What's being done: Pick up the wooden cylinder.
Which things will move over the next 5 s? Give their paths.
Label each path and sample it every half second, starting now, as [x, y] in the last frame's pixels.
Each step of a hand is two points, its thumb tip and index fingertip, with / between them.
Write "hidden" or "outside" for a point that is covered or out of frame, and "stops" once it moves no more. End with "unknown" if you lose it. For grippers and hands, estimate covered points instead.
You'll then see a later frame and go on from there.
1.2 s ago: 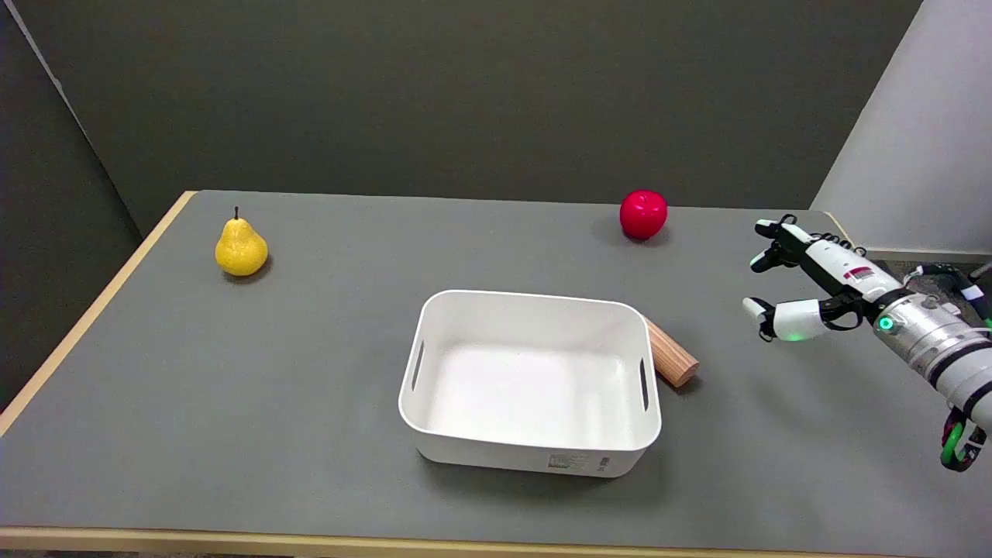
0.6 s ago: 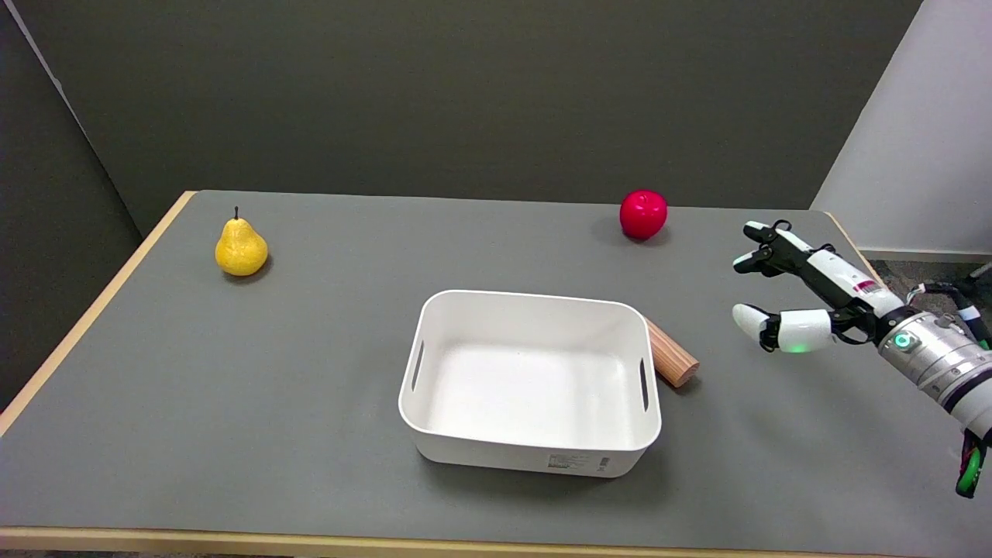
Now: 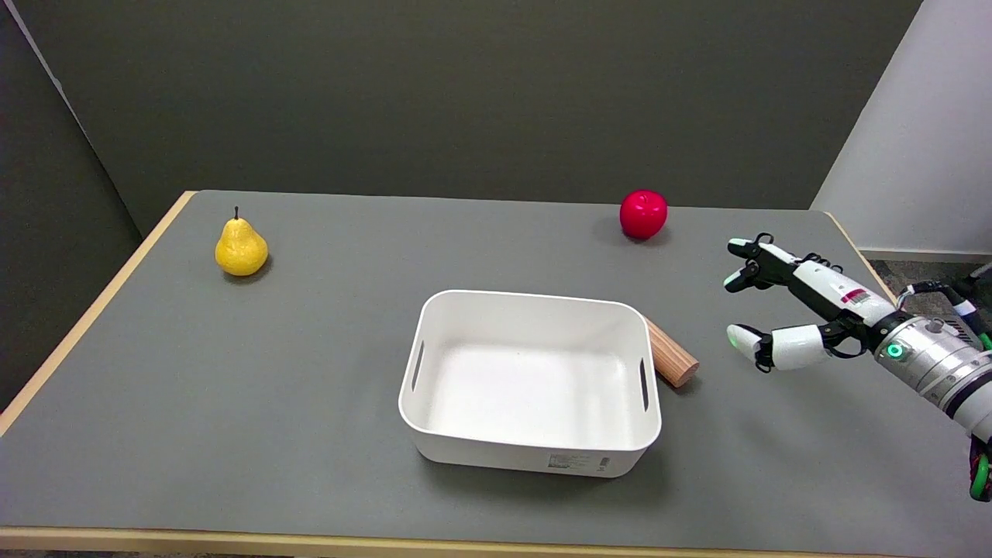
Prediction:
white five-fingered robot hand: [729, 330]/[725, 285] [710, 352]/[713, 299] [685, 379]/[689, 318] [667, 384]/[670, 321] [651, 383]/[653, 319] [648, 380]/[651, 314] [651, 377]/[655, 311] [660, 374]/[665, 309] [659, 375]/[664, 311] stops

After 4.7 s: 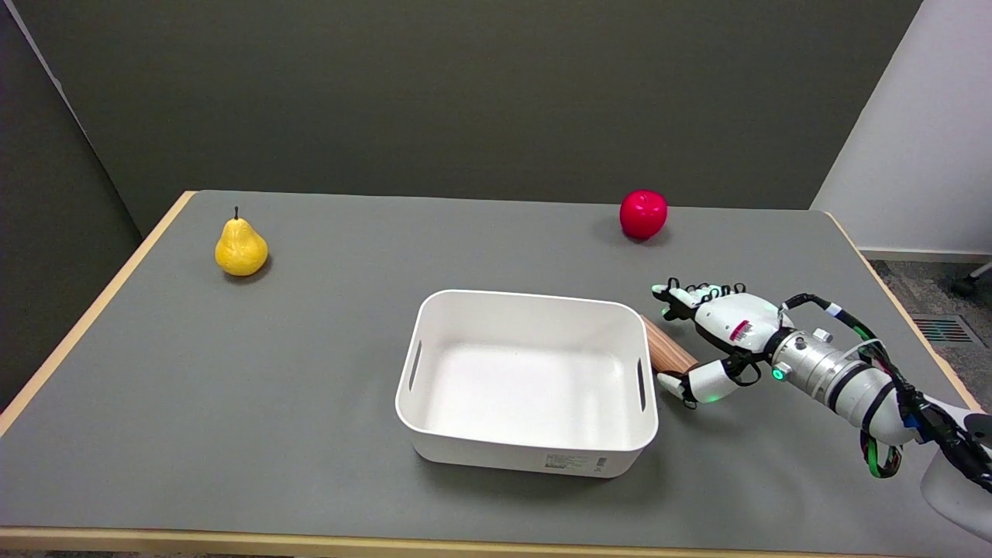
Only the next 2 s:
wooden cylinder: [662, 347] [663, 344] [663, 342] [663, 340] [670, 327]
white five-fingered robot hand: [657, 377]/[663, 315] [665, 376]/[666, 320] [669, 373]/[668, 323] [667, 373]/[663, 326] [676, 357]/[672, 312]

